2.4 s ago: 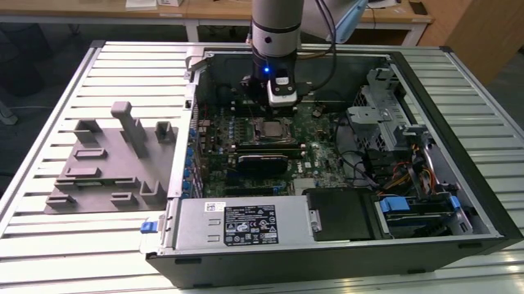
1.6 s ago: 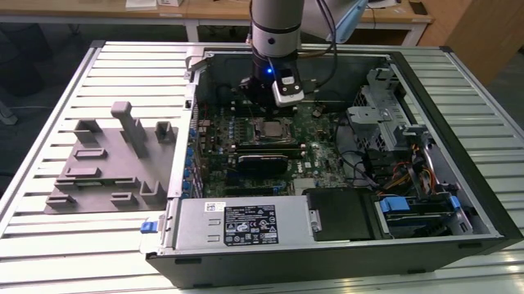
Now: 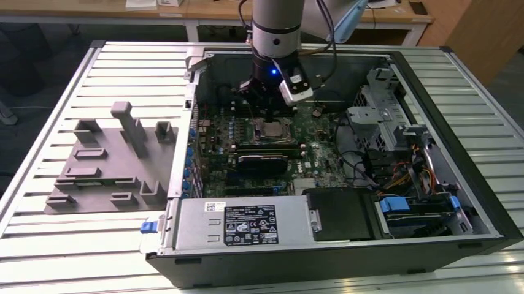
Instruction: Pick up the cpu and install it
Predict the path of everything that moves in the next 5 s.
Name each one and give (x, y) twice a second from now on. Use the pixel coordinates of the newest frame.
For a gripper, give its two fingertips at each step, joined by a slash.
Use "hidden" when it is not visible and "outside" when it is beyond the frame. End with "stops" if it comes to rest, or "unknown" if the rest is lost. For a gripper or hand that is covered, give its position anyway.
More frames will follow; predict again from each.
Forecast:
gripper: (269, 120)/(269, 120) (270, 122)/(269, 122) (270, 123)/(269, 123) (269, 123)/(269, 123) (267, 124)/(267, 124) (266, 125)/(266, 125) (264, 126)/(264, 126) (263, 127)/(263, 127) stops

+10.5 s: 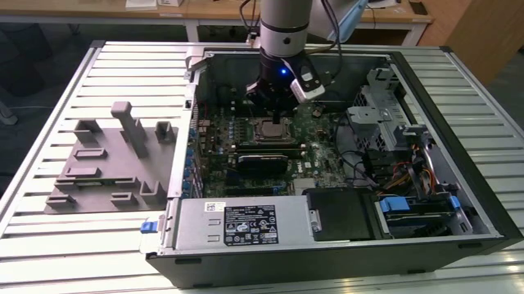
gripper: (275, 121)/(275, 121) (276, 120)/(276, 120) (276, 117)/(276, 117) (277, 116)/(276, 116) (277, 116)/(276, 116) (276, 116)/(275, 116) (273, 116)/(273, 116) (269, 116)/(269, 116) (265, 116)/(265, 116) (261, 116)/(260, 116) (256, 116)/(255, 116)

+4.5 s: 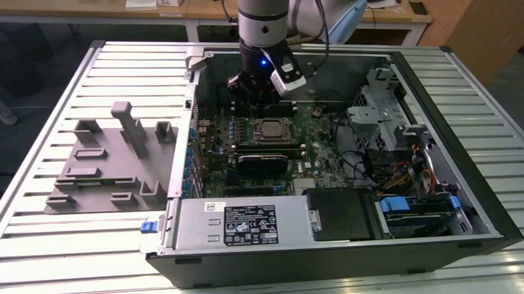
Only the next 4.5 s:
gripper: (261, 116)/(260, 116) (256, 116)/(255, 116) (251, 116)/(251, 116) (247, 116)/(247, 116) (246, 114)/(245, 114) (244, 112)/(244, 112) (242, 111)/(242, 111) (241, 110)/(240, 110) (239, 109)/(238, 109) (237, 108)/(236, 108)

